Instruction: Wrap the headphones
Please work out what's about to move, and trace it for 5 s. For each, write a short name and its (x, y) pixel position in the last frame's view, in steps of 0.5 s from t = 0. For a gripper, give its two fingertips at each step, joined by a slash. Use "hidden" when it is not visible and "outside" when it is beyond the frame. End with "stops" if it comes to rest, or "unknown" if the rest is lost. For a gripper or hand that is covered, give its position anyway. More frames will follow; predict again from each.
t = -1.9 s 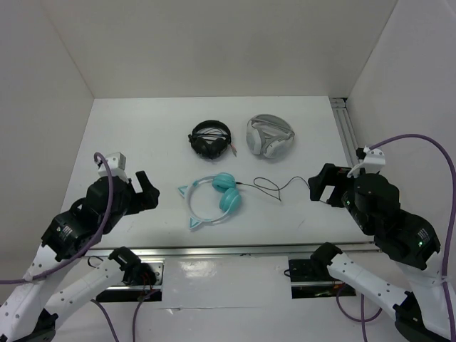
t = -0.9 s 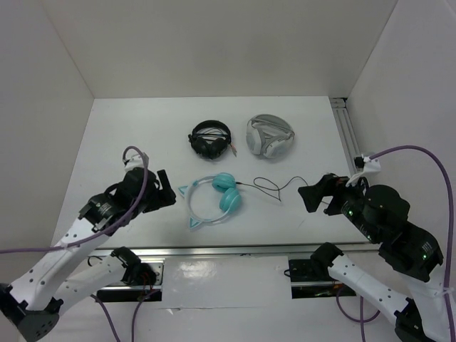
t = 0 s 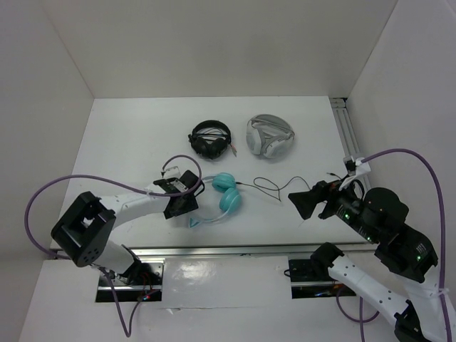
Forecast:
teal cat-ear headphones with black cable: (212, 199) (207, 204) (178, 162) (159, 155) (158, 155) (157, 166) (183, 200) (202, 221) (211, 229) (206, 229) (202, 227)
robot's left gripper: (174, 213)/(191, 207) (181, 210)/(182, 209) (133, 162)/(134, 162) (116, 157)/(117, 157) (121, 157)/(122, 157) (117, 164)/(118, 164) (151, 189)/(152, 189) (185, 205)/(186, 206) (192, 208)/(193, 209) (187, 208)/(188, 209) (182, 206)/(183, 207)
robot's right gripper: (289, 193)/(312, 186) (284, 192)/(305, 183) (246, 194)/(260, 181) (232, 186)/(242, 172) (218, 194)/(219, 194) (219, 192)/(219, 192) (245, 164)/(245, 164) (237, 178)/(237, 178) (229, 184)/(229, 184) (221, 190)/(221, 190) (215, 192)/(215, 192)

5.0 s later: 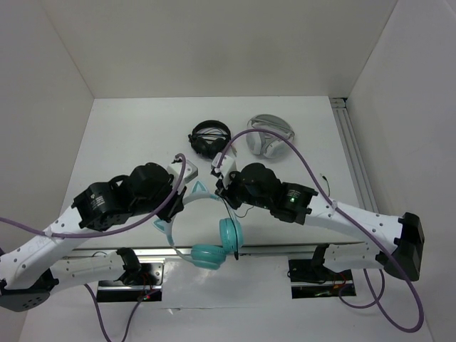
teal cat-ear headphones with black cable: (202, 227) (207, 227) (205, 203) (189, 168) (179, 163) (180, 180) (205, 214) (207, 218) (204, 217) (198, 209) (193, 204)
robot's left gripper: (183, 206)/(183, 207) (189, 200)/(189, 201) (180, 183)/(181, 183) (160, 162)/(161, 162) (128, 167)/(129, 166) (145, 177)/(146, 177) (180, 203)/(181, 203) (188, 203)/(189, 204) (178, 198)/(179, 198) (172, 195)/(173, 196) (161, 193)/(162, 193)
robot's right gripper: (216, 191)/(216, 191) (204, 204)/(209, 195) (198, 204)/(198, 204) (190, 214)/(190, 214) (181, 251)/(181, 251) (187, 239)/(187, 239) (222, 200)/(222, 200) (245, 161)/(245, 161) (229, 173)/(229, 173) (208, 189)/(209, 188) (196, 197)/(196, 197)

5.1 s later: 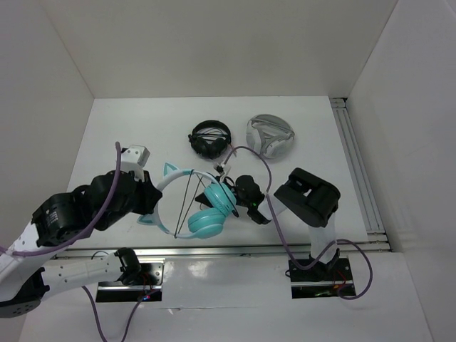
teal cat-ear headphones with black cable: (191, 203) (188, 196) (180, 193) (163, 177) (182, 190) (207, 215) (214, 214) (217, 213) (218, 212) (217, 211) (211, 224)
robot's left gripper: (160, 192)/(160, 192) (158, 189)/(159, 189) (148, 189)/(149, 189) (131, 183)/(132, 183) (148, 183)/(149, 182) (180, 201)/(181, 201) (194, 202)/(194, 203) (195, 201)/(196, 202) (193, 204)/(194, 205) (191, 198)/(191, 199) (185, 209)/(185, 209)
robot's right gripper: (196, 198)/(196, 198) (194, 211)/(195, 210) (195, 213)/(195, 213) (186, 241)/(186, 241) (190, 247)/(190, 247) (223, 215)/(223, 215) (237, 191)/(238, 190) (236, 183)/(236, 183) (236, 177)/(239, 174) (236, 175)/(241, 171) (247, 169)/(257, 162)

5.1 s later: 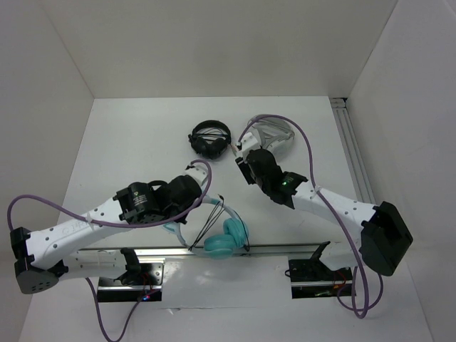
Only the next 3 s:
teal cat-ear headphones with black cable: (209, 227) (211, 211) (206, 192) (209, 191) stops
robot's left gripper: (185, 209)/(185, 209) (182, 203)/(183, 203) (179, 194)/(180, 194) (182, 194)/(187, 193) (175, 196)/(198, 193) (139, 183)/(162, 180) (84, 190)/(107, 187)
robot's right gripper: (247, 168)/(257, 162) (245, 152)/(270, 144) (258, 151)/(285, 144) (259, 155)/(285, 148) (263, 152)/(291, 146) (312, 155)/(341, 150) (338, 175)/(367, 171)

